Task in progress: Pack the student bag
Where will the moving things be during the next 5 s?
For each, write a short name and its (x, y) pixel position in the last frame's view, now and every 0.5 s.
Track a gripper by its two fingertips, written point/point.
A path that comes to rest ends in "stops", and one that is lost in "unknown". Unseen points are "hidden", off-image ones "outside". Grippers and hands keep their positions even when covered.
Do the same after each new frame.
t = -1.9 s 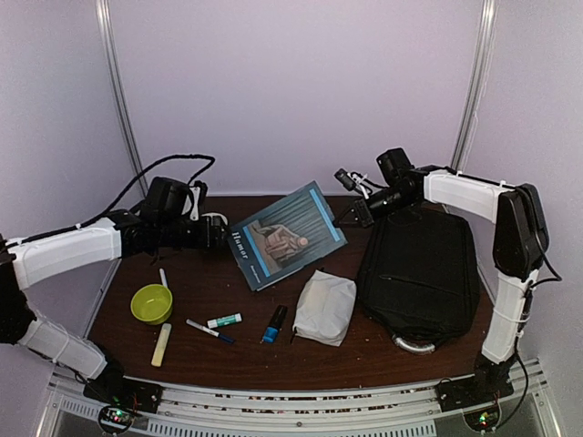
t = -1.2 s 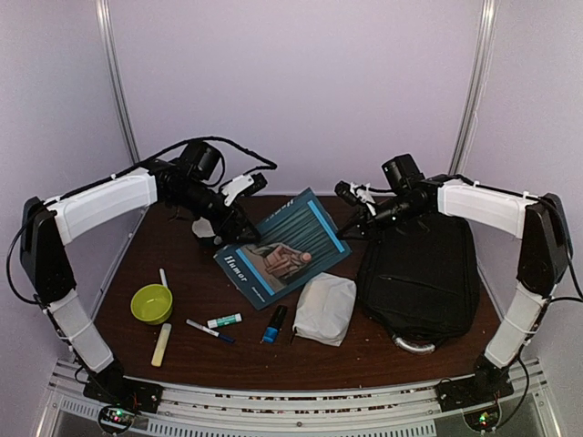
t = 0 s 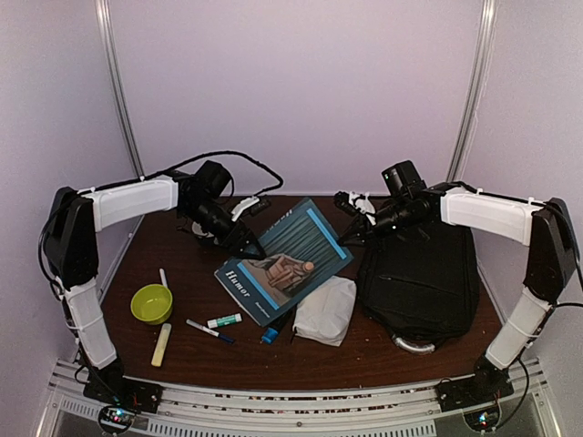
blue Humor book: (284, 261) (276, 232) (268, 204) (276, 206) (284, 224) (291, 241) (309, 264) (356, 305) (380, 315) (390, 300) (397, 297)
black backpack: (419, 275) (419, 275) (419, 275) (419, 275) (417, 273) (416, 272) (412, 267) (412, 262) (410, 258) stops
robot's left gripper: (257, 249)/(264, 257) (260, 249)/(263, 252) (245, 203)/(249, 206) (256, 213)/(261, 212) (271, 241)/(276, 240) (269, 242)/(275, 241) (284, 261)/(289, 260) (333, 308)/(339, 308) (360, 305)/(368, 303) (373, 276)/(382, 270) (348, 266)/(369, 255)
robot's right gripper: (339, 242)/(339, 242) (337, 238)/(337, 238) (366, 225)/(368, 209) (421, 318)/(421, 292) (419, 330)/(418, 304) (418, 329)/(417, 311) (419, 260)/(419, 258) (420, 246)/(420, 245) (424, 244)/(425, 243) (415, 271)/(415, 269) (412, 283)/(412, 281)

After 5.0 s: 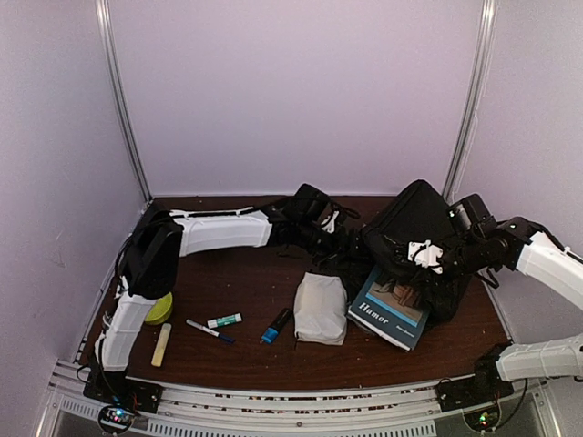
blue Humor book: (397, 297) (404, 303) (404, 303) (406, 298) (412, 283) (415, 275) (416, 273) stops
black backpack: (408, 258) (409, 260) (411, 262) (411, 263) (412, 271) stops
white fabric pouch: (321, 309) (320, 316) (318, 318) stops
robot's left gripper: (348, 266)/(369, 255) (325, 271)/(339, 271) (362, 334)/(362, 334) (378, 335)/(378, 335) (384, 305)/(384, 305) (398, 302)/(398, 302) (382, 300)/(382, 300) (398, 292)/(398, 292) (410, 288)/(410, 288) (397, 299)/(397, 299) (409, 307)/(409, 307)

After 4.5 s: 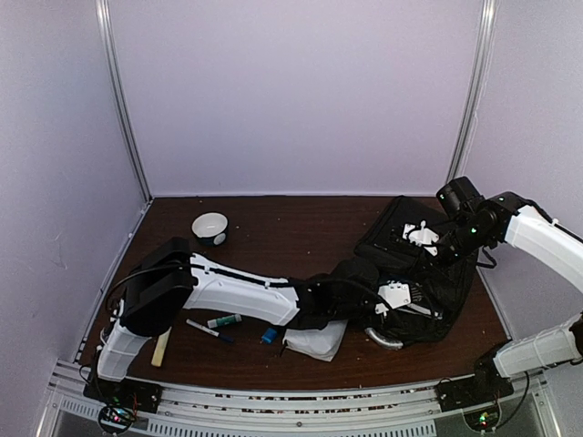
blue Humor book: (416, 271) (416, 270) (415, 268) (415, 266) (414, 266) (414, 266) (414, 266) (416, 265) (419, 263) (421, 259) (419, 258)
black backpack: (414, 272) (414, 271) (414, 271) (412, 268) (412, 268) (412, 268) (412, 268) (413, 266) (416, 262) (418, 256) (417, 254)
white fabric pouch: (316, 321) (316, 321) (316, 321) (316, 321) (316, 321) (316, 321) (320, 321) (323, 311) (355, 289) (403, 268) (410, 260)
robot's left gripper: (398, 300)/(398, 300) (410, 306)/(410, 306) (390, 309)/(391, 315) (336, 311)/(341, 328) (277, 289)/(293, 297) (288, 320)/(302, 321) (301, 324)/(306, 324) (307, 307)/(307, 307) (340, 294)/(340, 294) (410, 264)/(410, 264) (403, 263)/(404, 263)
robot's right gripper: (410, 275)/(410, 274) (410, 274)/(411, 272) (409, 272)/(409, 271) (406, 275)/(407, 274) (405, 276)/(405, 275) (405, 275)/(405, 274) (405, 275)/(405, 274) (413, 262)/(413, 261) (421, 242)/(422, 241) (423, 230)/(423, 229) (417, 223)/(418, 222)

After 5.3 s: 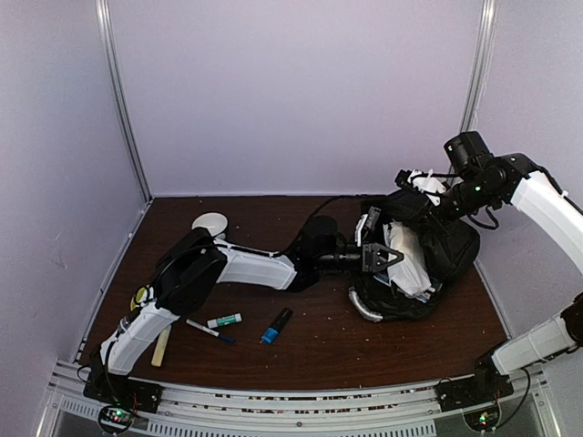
black backpack: (414, 255) (410, 253) (411, 260) (411, 265) (410, 267) (410, 269) (410, 269) (410, 269) (410, 269) (383, 260) (357, 255)
white fabric pouch: (408, 259) (402, 240) (396, 252) (397, 265) hidden hidden hidden hidden hidden hidden hidden
robot's left gripper: (401, 256)/(401, 256) (395, 224)/(395, 224) (367, 263)/(380, 262) (331, 254)/(344, 256) (327, 243)/(342, 245) (325, 261)/(338, 266) (329, 252)/(342, 256) (337, 233)/(348, 230) (351, 251)/(363, 247) (331, 281)/(341, 281) (326, 304)/(337, 311)
robot's right gripper: (414, 224)/(415, 223) (406, 229)/(406, 228) (400, 254)/(400, 252) (402, 272)/(402, 271) (411, 307)/(413, 294) (442, 324)/(446, 300) (426, 310)/(431, 280) (446, 279)/(461, 256) (466, 295)/(482, 278) (429, 276)/(439, 257) (403, 240)/(414, 220)

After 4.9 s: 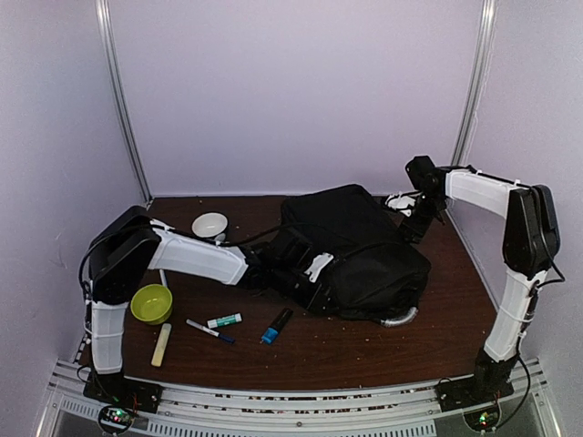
robot's left gripper: (331, 303)/(341, 309) (285, 296)/(293, 308) (299, 283)/(305, 291) (313, 285)/(314, 286) (314, 296)/(314, 296) (334, 309)/(334, 309) (370, 297)/(374, 307) (319, 295)/(325, 307) (299, 273)/(310, 283) (292, 273)/(303, 283) (289, 277)/(301, 286)
robot's right gripper: (404, 241)/(415, 222) (404, 257)/(412, 231) (389, 297)/(388, 267) (389, 296)/(388, 268) (370, 312)/(370, 286) (367, 299)/(369, 283) (406, 283)/(413, 262) (392, 321)/(393, 305) (363, 315)/(372, 301) (354, 301)/(363, 295) (366, 294)/(366, 294)

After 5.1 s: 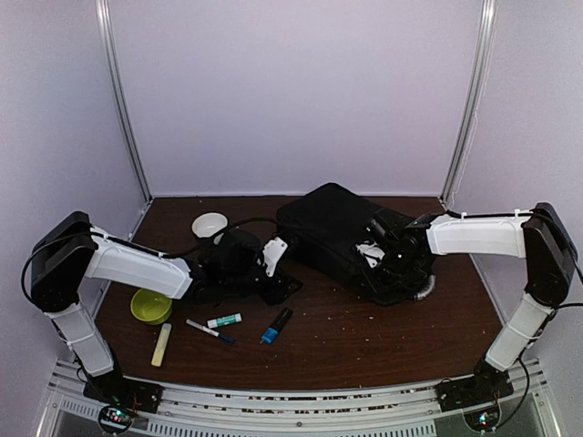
black backpack: (354, 244) (354, 244) (353, 244) (354, 241) (355, 236) (356, 233) (357, 231) stops
robot's left gripper: (290, 276)/(302, 286) (333, 264)/(341, 286) (342, 275)/(347, 295) (316, 277)/(323, 296) (314, 276)/(322, 295) (317, 275)/(325, 294) (323, 272)/(331, 291) (320, 276)/(328, 294) (326, 270)/(334, 289) (340, 261)/(348, 280) (334, 268)/(342, 288)
robot's right gripper: (367, 292)/(368, 292) (378, 290)/(378, 290) (372, 312)/(378, 303) (363, 302)/(373, 297) (369, 285)/(375, 284) (384, 277)/(384, 277) (373, 279)/(385, 279) (377, 277)/(379, 277) (387, 275)/(387, 275) (382, 275)/(391, 274) (376, 270)/(381, 270)

